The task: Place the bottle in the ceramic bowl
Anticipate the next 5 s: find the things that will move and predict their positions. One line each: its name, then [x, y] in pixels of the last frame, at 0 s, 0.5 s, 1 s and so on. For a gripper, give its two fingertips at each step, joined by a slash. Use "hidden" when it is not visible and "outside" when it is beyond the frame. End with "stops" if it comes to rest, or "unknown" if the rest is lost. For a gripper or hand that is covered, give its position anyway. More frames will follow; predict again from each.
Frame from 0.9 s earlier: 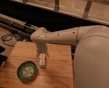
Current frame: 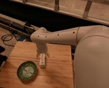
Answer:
white rectangular bottle: [43, 60] [43, 60] [43, 60] [43, 60] [43, 60] [43, 60] [43, 60] [43, 60] [43, 59] [41, 56] [37, 55]
robot's right gripper: [38, 58]/[49, 57] [38, 58]/[49, 57] [38, 58]/[49, 57] [38, 58]/[49, 57] [38, 57]/[49, 56] [37, 54]/[48, 53] [39, 57]/[48, 55] [39, 60]/[48, 58] [41, 62]/[46, 61] [43, 60]/[44, 60] [39, 56]/[40, 55]

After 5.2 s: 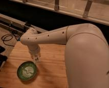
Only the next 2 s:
white rectangular bottle: [35, 55] [31, 62] [29, 66] [29, 67] [29, 67]
robot's right gripper: [38, 57]/[38, 56] [33, 63]/[34, 63] [31, 68]/[32, 67] [30, 70]/[34, 67] [27, 73]/[37, 65]

